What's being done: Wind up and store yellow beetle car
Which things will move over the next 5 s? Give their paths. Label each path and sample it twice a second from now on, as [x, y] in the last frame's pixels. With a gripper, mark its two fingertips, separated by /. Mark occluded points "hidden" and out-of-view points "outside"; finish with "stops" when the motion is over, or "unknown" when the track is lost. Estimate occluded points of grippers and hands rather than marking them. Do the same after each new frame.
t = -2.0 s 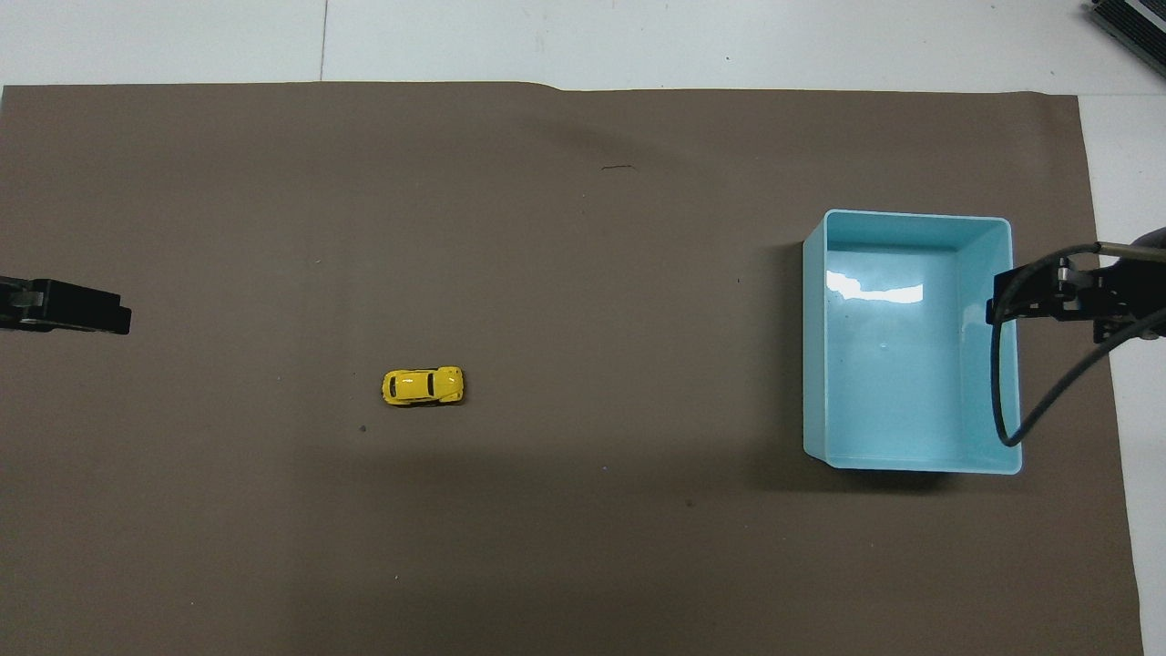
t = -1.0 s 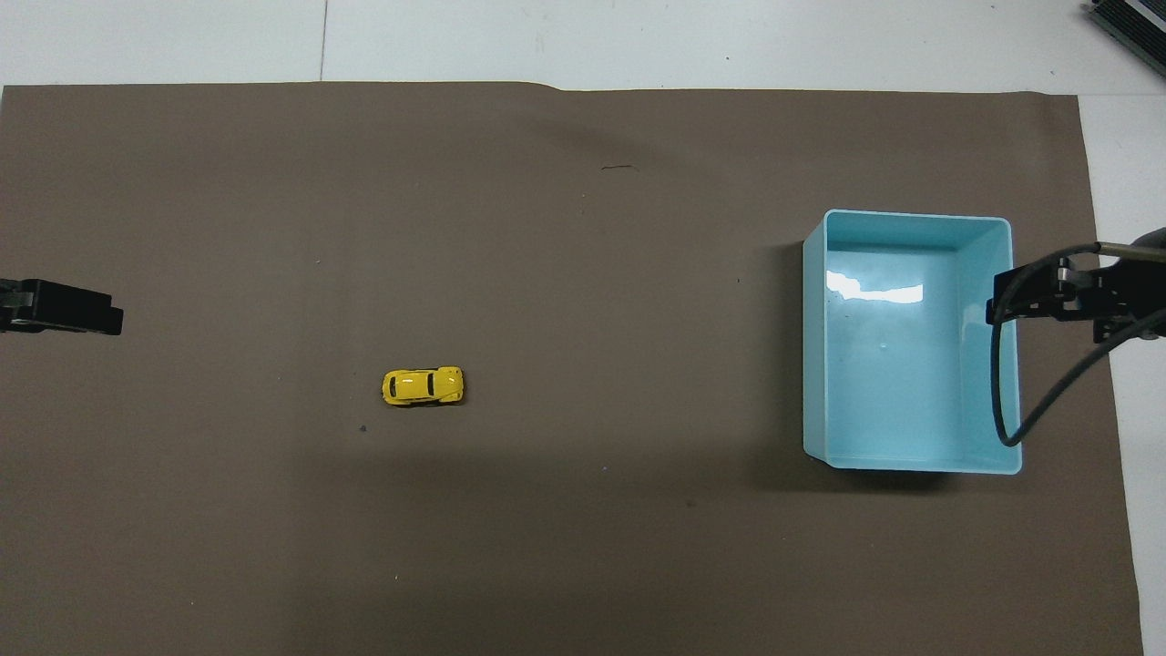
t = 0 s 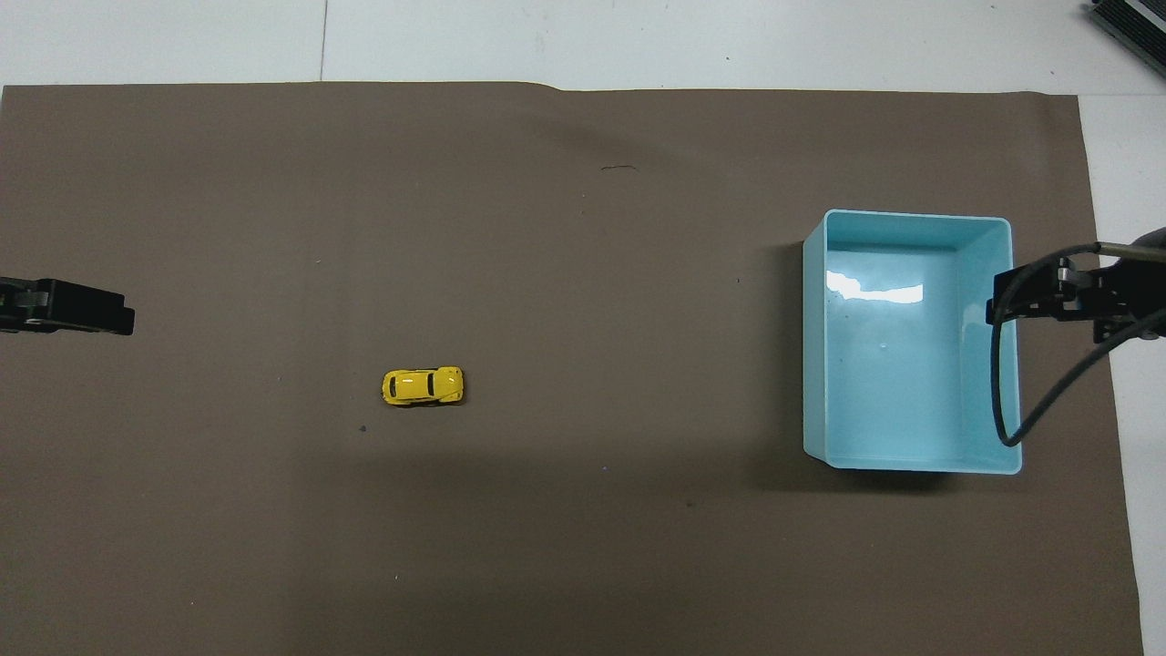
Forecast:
robot's left gripper: [120, 321]/[12, 319] [159, 312]/[52, 331] [110, 309]/[5, 351] [156, 318]/[76, 391] [241, 315]/[204, 398] [280, 304]/[280, 384] [386, 324]/[400, 390] [410, 349]/[426, 412] [406, 347]/[423, 409] [412, 353]/[424, 395] [415, 364]/[424, 394]

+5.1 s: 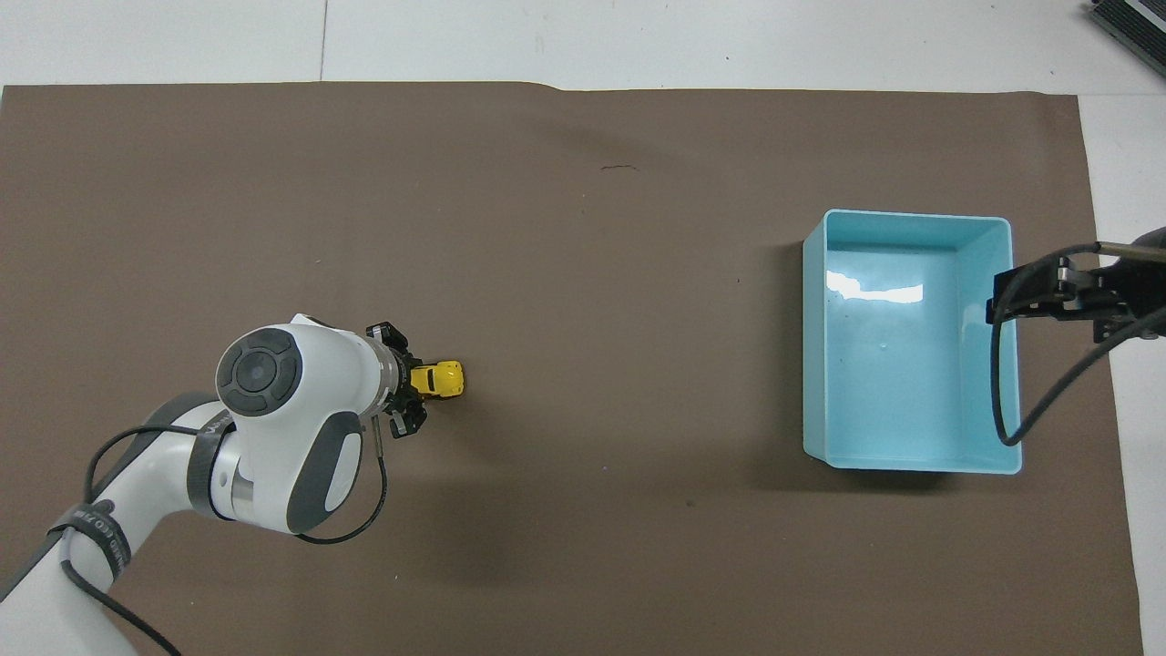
yellow beetle toy car: [423, 381] [372, 372] [320, 364] [308, 363] [370, 357] [540, 341] [749, 321] stops
robot's left gripper: [415, 364]/[423, 394] [363, 355]/[371, 384] [307, 347]/[314, 376] [295, 346]/[302, 376] [270, 298]/[284, 363] [268, 294]/[283, 360] [273, 295]/[287, 360] [274, 294]/[289, 359] [242, 254]/[258, 326] [204, 209]/[210, 292] [198, 196]/[164, 278]
robot's right gripper: [1095, 331]/[994, 313] [1095, 331]/[994, 313] [1095, 331]/[994, 313] [1095, 331]/[994, 313] [1095, 331]/[994, 313] [1095, 331]/[994, 313] [1095, 331]/[994, 313] [1100, 328]/[1000, 310] [1046, 308]/[953, 291] [922, 302]/[841, 267] [854, 310]/[791, 259]

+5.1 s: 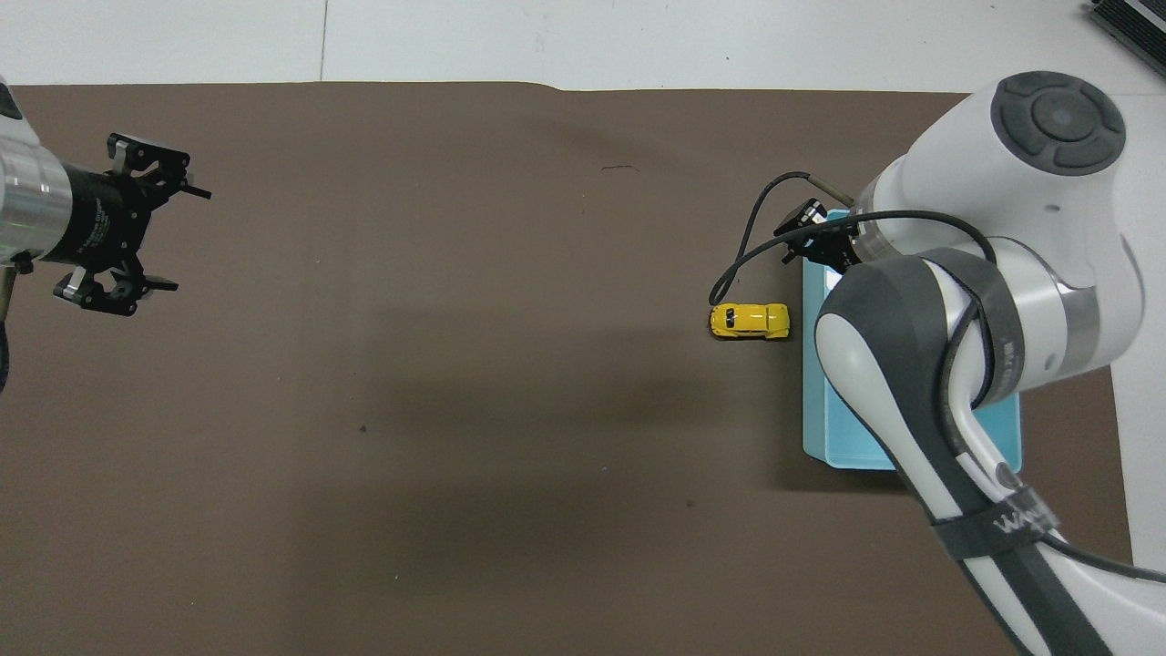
yellow beetle toy car: [749, 321] [749, 321] [749, 321] [749, 321] [742, 317] [734, 313] [748, 328] [788, 335] [851, 334] [907, 331] [956, 329]
robot's left gripper: [201, 200]/[157, 279] [202, 248]/[116, 277] [155, 284]/[54, 292] [142, 293]/[38, 301] [137, 321]/[31, 326] [133, 324]/[26, 326] [131, 326]/[24, 328] [120, 327]/[12, 330] stops
robot's right gripper: [850, 313]/[790, 259] [798, 321]/[769, 256] [756, 334]/[746, 271] [752, 348]/[747, 292] [738, 334]/[734, 304] [739, 330]/[735, 298] [765, 350]/[754, 314] [805, 343]/[783, 309] [879, 339]/[847, 312] [948, 329]/[911, 314] [970, 332]/[931, 328]

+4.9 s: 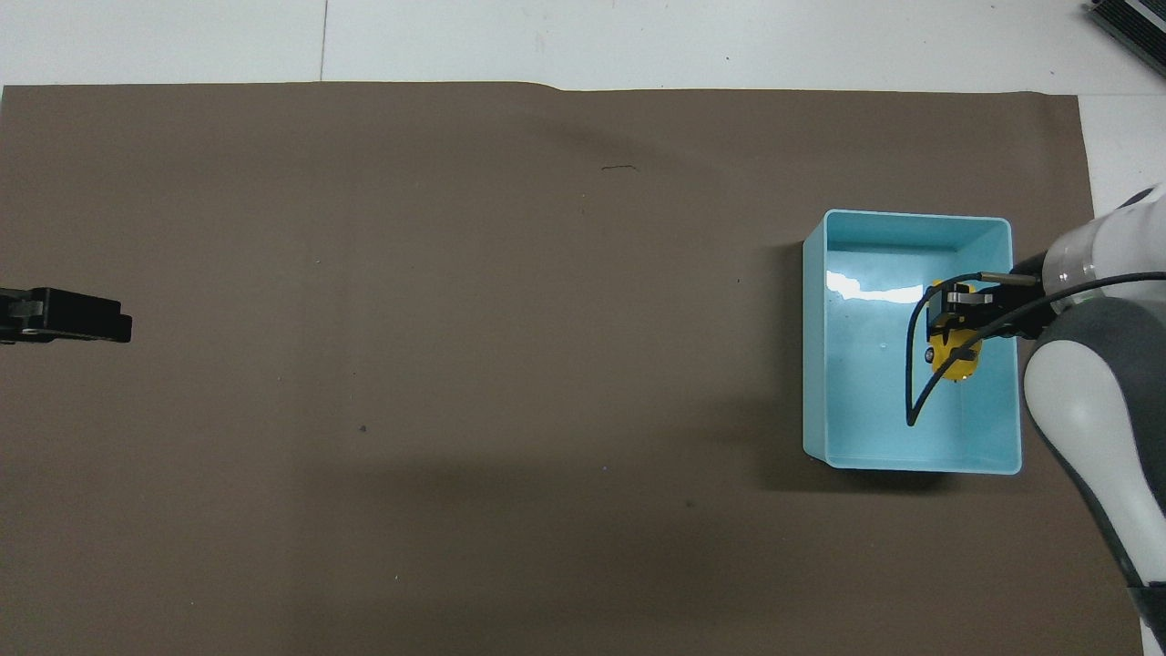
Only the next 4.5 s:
yellow beetle toy car: [953, 330] [957, 329] [933, 338] [895, 359] [889, 366] stops
robot's left gripper: [118, 327]/[9, 330] [124, 328]/[15, 330] [129, 329]/[20, 330] [127, 329]/[18, 330] [115, 328]/[6, 331] [113, 328]/[5, 331] [91, 327]/outside stops
robot's right gripper: [970, 330]/[931, 323] [974, 329]/[937, 329] [935, 336]/[901, 337] [909, 358]/[878, 359] [907, 366]/[865, 367] [957, 346]/[887, 348] [1025, 321]/[944, 320] [1078, 305]/[985, 300] [1133, 319]/[1030, 310] [1137, 325]/[1034, 315]

